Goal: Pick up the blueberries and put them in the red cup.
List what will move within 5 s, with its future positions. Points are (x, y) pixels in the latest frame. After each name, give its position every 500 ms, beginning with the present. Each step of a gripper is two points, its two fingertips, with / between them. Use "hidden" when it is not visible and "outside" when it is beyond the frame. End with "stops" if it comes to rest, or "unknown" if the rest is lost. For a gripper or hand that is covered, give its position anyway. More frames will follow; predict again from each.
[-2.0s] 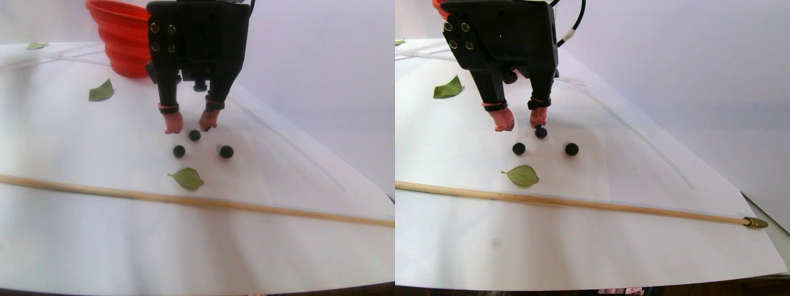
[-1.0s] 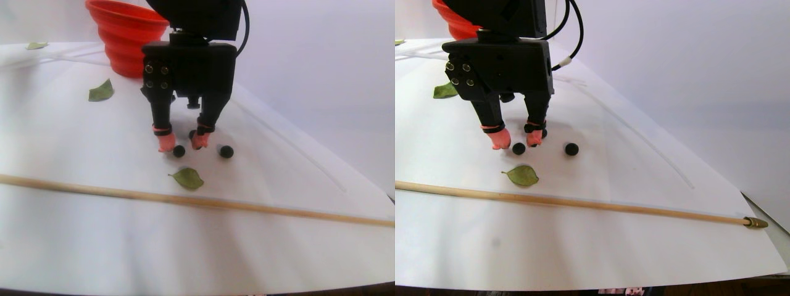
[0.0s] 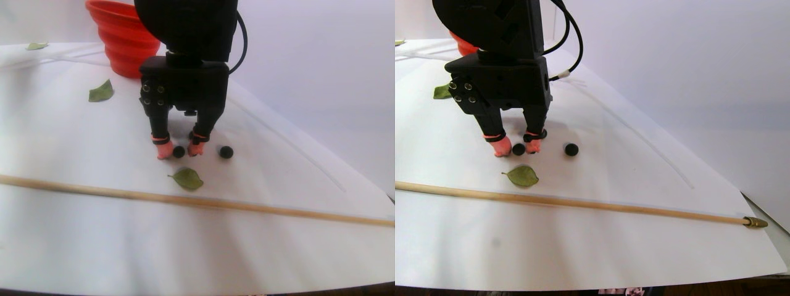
blueberry: (179, 152) (179, 152) (178, 152) (169, 148) (155, 138) stops
black gripper with pink fingertips: (168, 157)/(194, 154) (167, 157)/(192, 154) (167, 157)/(191, 154) (156, 152)/(182, 150) (141, 145)/(169, 143) (140, 139)/(168, 137) (140, 132)/(167, 130) (142, 130)/(170, 127) (144, 127)/(172, 125) (144, 134)/(171, 132) (144, 138)/(170, 136)

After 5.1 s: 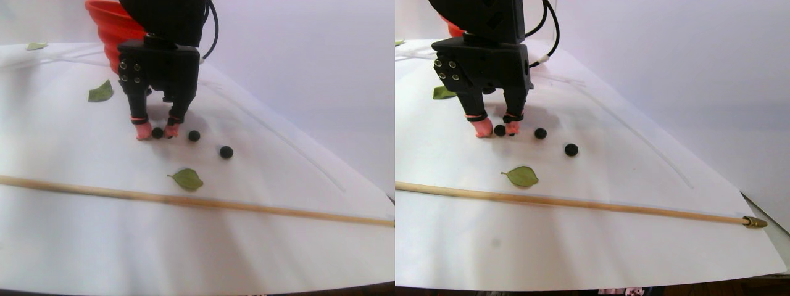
blueberry: (157, 133) (157, 133) (156, 132) (156, 118) (147, 107) (135, 88) (122, 71) (116, 54) (113, 36) (115, 21) (118, 6)
black gripper with pink fingertips: (144, 138)/(170, 137) (146, 138)/(167, 137) (146, 138)/(167, 136) (144, 123)/(165, 121) (135, 111)/(158, 110) (122, 92)/(146, 92) (109, 75)/(135, 76) (102, 57)/(128, 59) (99, 39)/(125, 41) (103, 23)/(125, 25) (107, 8)/(126, 9)

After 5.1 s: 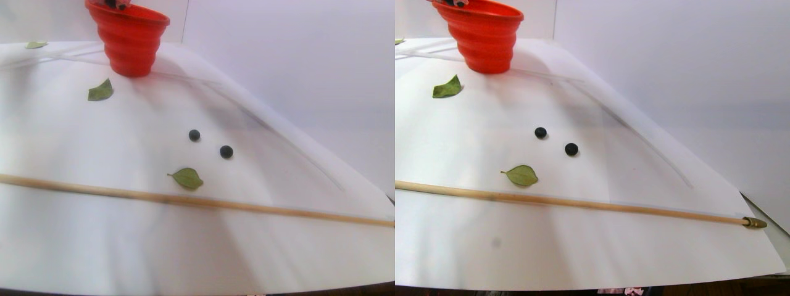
black gripper with pink fingertips: (107, 5)/(126, 6) (110, 5)/(133, 7) (110, 6)/(137, 9) (112, 4)/(140, 7) (127, 8)/(157, 9) (153, 28)/(184, 28) (166, 58)/(197, 57) (169, 90)/(200, 88) (176, 103)/(205, 100) (183, 116)/(211, 112) (190, 129)/(216, 125)

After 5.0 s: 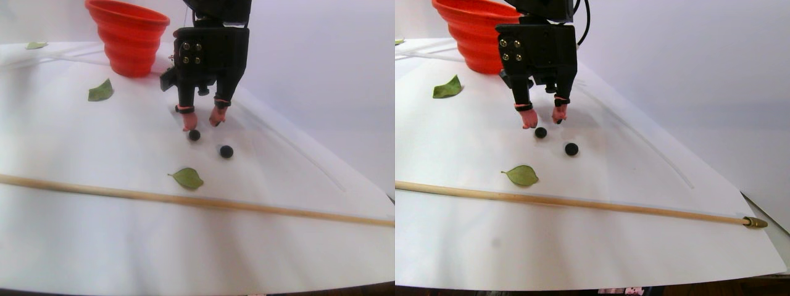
blueberry: (194, 134) (194, 134) (194, 134) (194, 135) (194, 136) (193, 136) (191, 135) (188, 135) (184, 135) (174, 129) (160, 121)
black gripper with pink fingertips: (190, 129)/(216, 125) (187, 132)/(212, 127) (183, 134)/(209, 129) (182, 138)/(208, 133) (181, 142)/(207, 137) (181, 142)/(206, 137) (179, 142)/(203, 137) (176, 142)/(199, 137) (173, 142)/(194, 137) (163, 136)/(184, 132) (148, 126)/(171, 123)

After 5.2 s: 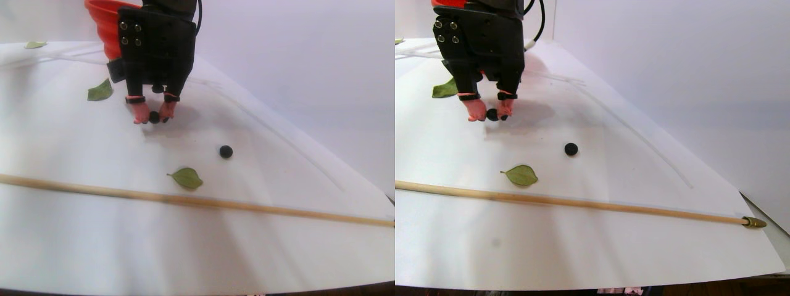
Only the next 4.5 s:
blueberry: (154, 117) (141, 99) (129, 81) (121, 65) (117, 49) (113, 34) (111, 23) (107, 16) (109, 5) (121, 0)
black gripper with pink fingertips: (142, 122)/(165, 120) (129, 104)/(153, 102) (115, 85)/(141, 85) (108, 68)/(134, 68) (104, 52)/(130, 53) (100, 35)/(127, 38) (99, 24)/(124, 26) (95, 18)/(121, 20) (98, 8)/(121, 10) (110, 1)/(130, 2)

